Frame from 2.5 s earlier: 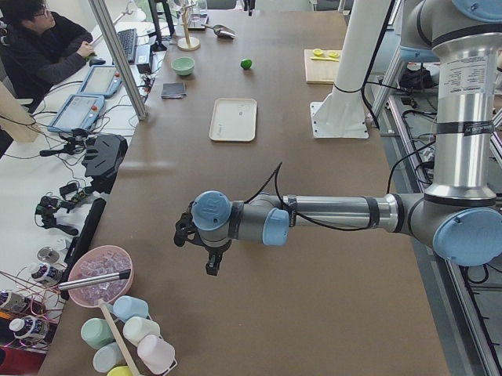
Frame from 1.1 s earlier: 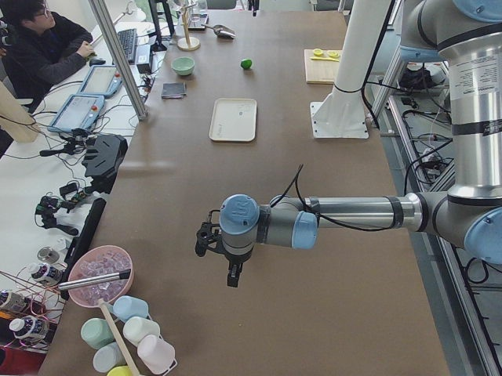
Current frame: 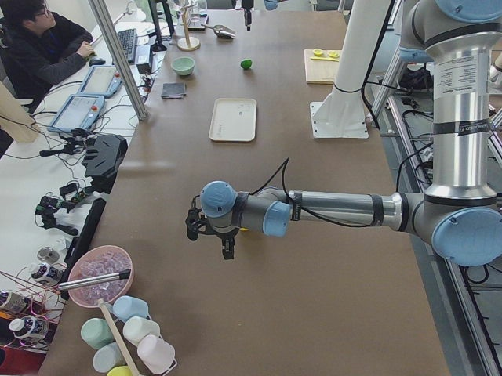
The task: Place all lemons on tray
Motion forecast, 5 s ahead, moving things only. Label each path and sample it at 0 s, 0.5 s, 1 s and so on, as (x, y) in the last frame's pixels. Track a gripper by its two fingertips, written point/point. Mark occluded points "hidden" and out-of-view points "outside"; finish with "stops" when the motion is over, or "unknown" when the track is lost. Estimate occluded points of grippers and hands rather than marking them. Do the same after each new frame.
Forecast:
yellow lemon: (246, 222) (246, 222) (246, 222) (246, 222) (246, 222) (247, 220) (247, 218) (242, 198) (237, 173) (238, 155) (240, 136)
left gripper: (228, 259)/(229, 251) (225, 242)/(226, 233) (226, 235)/(228, 224) (231, 235)/(234, 223) (236, 234)/(240, 223) (241, 233)/(243, 221) (244, 231)/(246, 219) (238, 209)/(241, 199) (234, 184)/(238, 174) (236, 164)/(240, 155) (239, 144)/(242, 135)
right gripper: (249, 31)/(249, 28) (244, 40)/(245, 38) stops

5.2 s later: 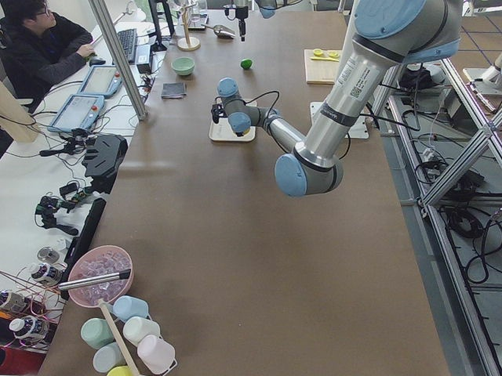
green lemon: (246, 64) (246, 64) (246, 64) (246, 64) (246, 64) (246, 64) (246, 64) (242, 68) (237, 73) (231, 88) (230, 105)
left gripper: (240, 136)/(243, 128) (229, 141)/(233, 133) (217, 146)/(222, 138) (206, 158)/(211, 150) (197, 183)/(200, 174) (196, 186)/(199, 177) (196, 189)/(199, 180) stops
right gripper: (242, 42)/(243, 39) (242, 44)/(243, 41) (241, 47)/(242, 44) (243, 52)/(244, 48) (250, 61)/(251, 58) (249, 64)/(250, 60) (248, 67)/(249, 62) (244, 71)/(244, 67) (238, 77)/(239, 72) (232, 91)/(232, 86) (230, 96)/(230, 92)

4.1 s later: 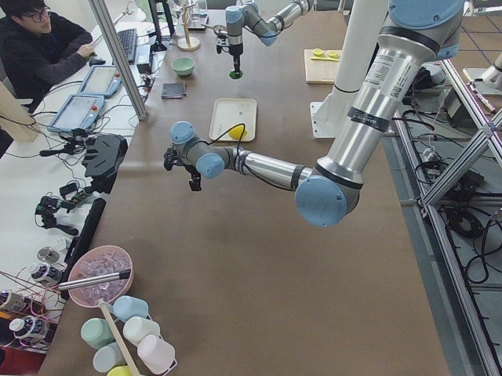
green lemon: (236, 74) (230, 91) (230, 108) (230, 125) stops
left gripper: (196, 191)/(198, 183) (197, 191)/(198, 183) (197, 191)/(198, 183) (197, 191)/(198, 183) (191, 213)/(195, 205) (185, 242)/(190, 236) (178, 272)/(185, 266) (196, 283)/(201, 276) (215, 293)/(217, 286) (217, 298)/(219, 290) (214, 299)/(216, 291)
right gripper: (237, 78)/(238, 73) (230, 94)/(231, 89) (230, 97)/(230, 92) (230, 98)/(230, 94) (231, 77)/(231, 73) (235, 51)/(235, 48) (238, 25)/(238, 23) (243, 19)/(243, 17) (249, 14)/(249, 12) stops

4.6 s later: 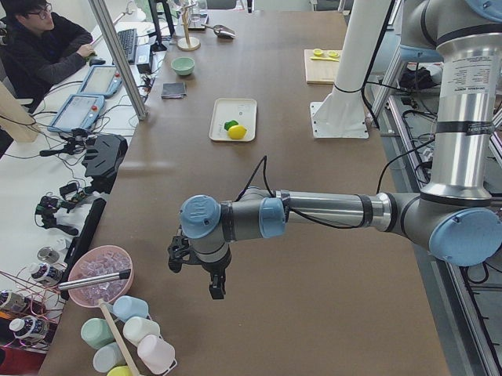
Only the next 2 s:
left gripper: (217, 299)/(219, 291) (213, 300)/(215, 291) (209, 300)/(211, 292) stops

